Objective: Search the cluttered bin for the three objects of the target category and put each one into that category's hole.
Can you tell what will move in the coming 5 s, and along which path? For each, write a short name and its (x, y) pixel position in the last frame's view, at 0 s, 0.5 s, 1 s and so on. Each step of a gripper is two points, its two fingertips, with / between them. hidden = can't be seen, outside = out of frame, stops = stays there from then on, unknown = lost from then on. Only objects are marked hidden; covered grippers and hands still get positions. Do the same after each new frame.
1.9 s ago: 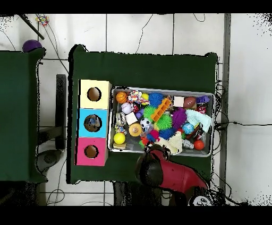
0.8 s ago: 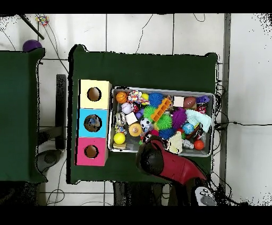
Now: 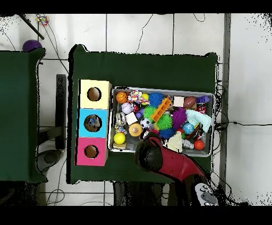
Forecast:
robot gripper: (147, 133)/(156, 138) (146, 132)/(155, 137) (145, 131)/(154, 136) (144, 131)/(153, 136) (141, 129)/(150, 134) (141, 127)/(149, 133) (142, 126)/(151, 132) (148, 125)/(157, 131) (151, 126)/(160, 131) (151, 127)/(160, 132) (148, 126)/(157, 131)

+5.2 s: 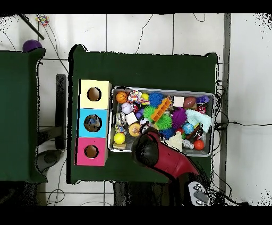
robot gripper: (146, 124)/(155, 129) (146, 123)/(155, 129) (146, 123)/(155, 128) (145, 121)/(154, 127) (144, 121)/(153, 127) (144, 121)/(153, 127) (144, 121)/(153, 127) (144, 122)/(153, 128) (143, 122)/(151, 128) (144, 124)/(150, 128) (143, 127)/(147, 130)

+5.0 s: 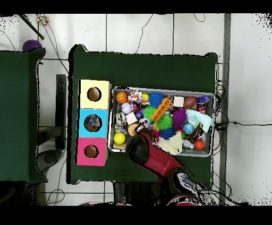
small clear packet with blue pattern: (147, 126) (147, 128) (148, 131) (149, 133) (156, 138) (173, 149) (173, 156) (155, 154) (147, 151) (157, 158) (148, 161)
robot gripper: (143, 127)/(147, 130) (142, 130)/(145, 133) (143, 133)/(145, 136) (144, 135)/(146, 137) (150, 139)/(153, 142) (167, 149)/(169, 152) (169, 157)/(171, 160) (150, 155)/(153, 158) (142, 153)/(145, 156) (152, 160)/(154, 163) (143, 162)/(146, 165)

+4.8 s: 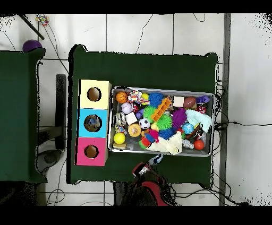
small clear packet with blue pattern: (156, 160) (137, 162) (119, 166) (109, 169) (102, 172) (102, 168) (103, 168) (102, 168) (98, 170) (98, 171) (109, 169)
robot gripper: (151, 161)/(153, 164) (132, 164)/(135, 166) (114, 169)/(117, 171) (104, 172)/(107, 174) (98, 174)/(101, 177) (97, 170)/(100, 172) (97, 169)/(100, 172) (96, 170)/(99, 172) (93, 171)/(95, 174) (92, 173)/(95, 175) (103, 171)/(106, 174)

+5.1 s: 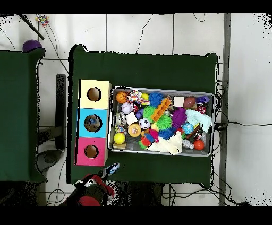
small clear packet with blue pattern: (112, 169) (120, 160) (119, 135) (114, 121) (108, 112) (104, 110) (102, 113) (102, 120) (102, 124) (101, 127) (97, 129)
robot gripper: (106, 170)/(108, 173) (114, 161)/(117, 164) (113, 136)/(116, 139) (108, 123)/(111, 126) (103, 114)/(105, 117) (98, 112)/(101, 115) (96, 115)/(99, 118) (97, 121)/(99, 124) (96, 125)/(99, 128) (95, 127)/(98, 130) (91, 130)/(93, 133)

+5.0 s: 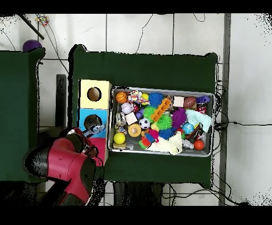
small clear packet with blue pattern: (97, 129) (96, 132) (96, 132) (97, 132) (97, 129) (96, 122) (94, 115) (94, 115) (99, 112) (102, 111) (102, 111)
robot gripper: (91, 130)/(93, 133) (90, 132)/(92, 135) (90, 133)/(92, 136) (91, 133)/(93, 136) (91, 130)/(93, 133) (90, 122)/(92, 125) (88, 115)/(90, 119) (88, 115)/(91, 120) (90, 115)/(96, 122) (92, 119)/(99, 127) (92, 121)/(100, 130)

